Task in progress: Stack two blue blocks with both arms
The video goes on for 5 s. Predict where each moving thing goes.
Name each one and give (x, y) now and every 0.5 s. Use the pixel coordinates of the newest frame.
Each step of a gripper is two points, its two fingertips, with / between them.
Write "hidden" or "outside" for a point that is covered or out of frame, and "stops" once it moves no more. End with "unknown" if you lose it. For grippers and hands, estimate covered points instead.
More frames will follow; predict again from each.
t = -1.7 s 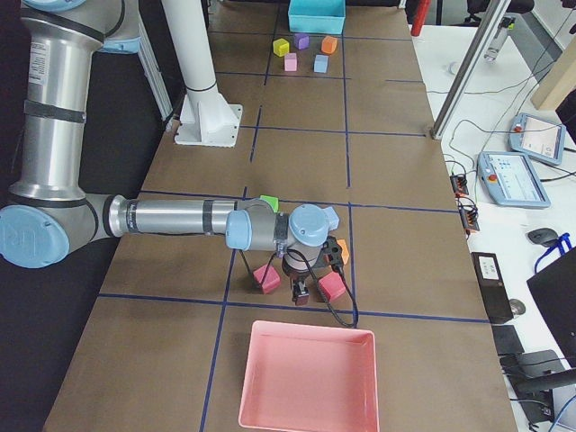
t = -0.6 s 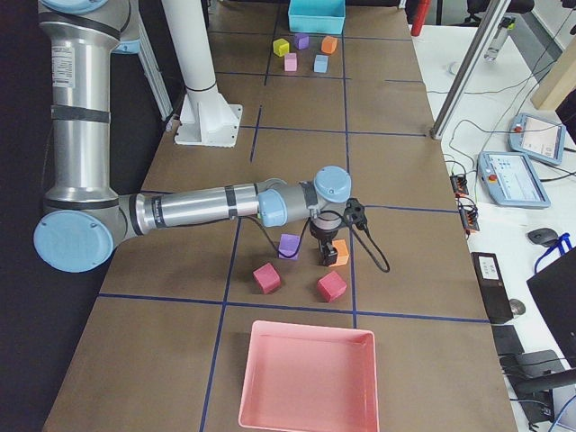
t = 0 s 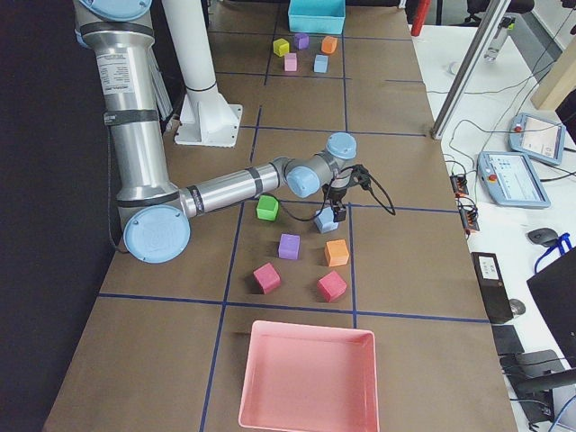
light blue block: (327, 220) (327, 220) (327, 220) (332, 192) (337, 148) (333, 140) (330, 132) (327, 126) stops
robot's left gripper: outside outside outside outside outside outside outside outside outside outside outside/(331, 0)
robot's right gripper: (327, 200)/(336, 221) (323, 207)/(333, 227) (322, 212)/(330, 229) (332, 191)/(336, 202) (336, 144)/(336, 154) (329, 124)/(328, 132) (327, 119)/(325, 129) (331, 108)/(329, 122) (344, 117)/(343, 132) (347, 157)/(353, 176) (335, 218)/(348, 241)

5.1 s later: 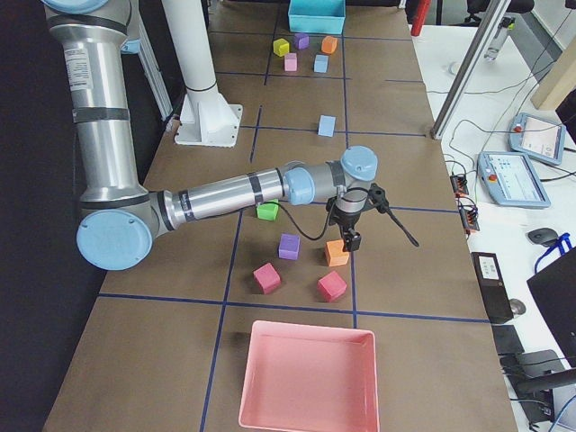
light blue block: (320, 64) (320, 64) (320, 64) (320, 64) (321, 64) (321, 65) (322, 67) (327, 76) (331, 85) (330, 100) (327, 114)
robot's left gripper: outside/(332, 1) (338, 9)/(333, 16) (330, 35)/(327, 43) (324, 51)/(321, 59) (322, 56)/(319, 65) (321, 60)/(319, 69) (321, 66)/(320, 72) (330, 67)/(329, 72) (331, 81)/(330, 87) (329, 104)/(327, 111) (326, 112)/(324, 119)
robot's right gripper: (332, 225)/(345, 249) (298, 272)/(307, 302) (295, 275)/(302, 306) stops

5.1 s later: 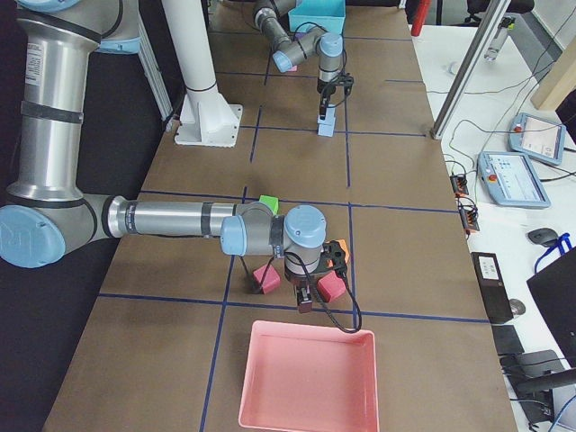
robot's left gripper: (326, 112)/(324, 120) (327, 111)/(324, 121) (336, 97)/(335, 108) (339, 65)/(334, 74) (339, 18)/(332, 25) outside/(319, 5) outside/(313, 4) stops

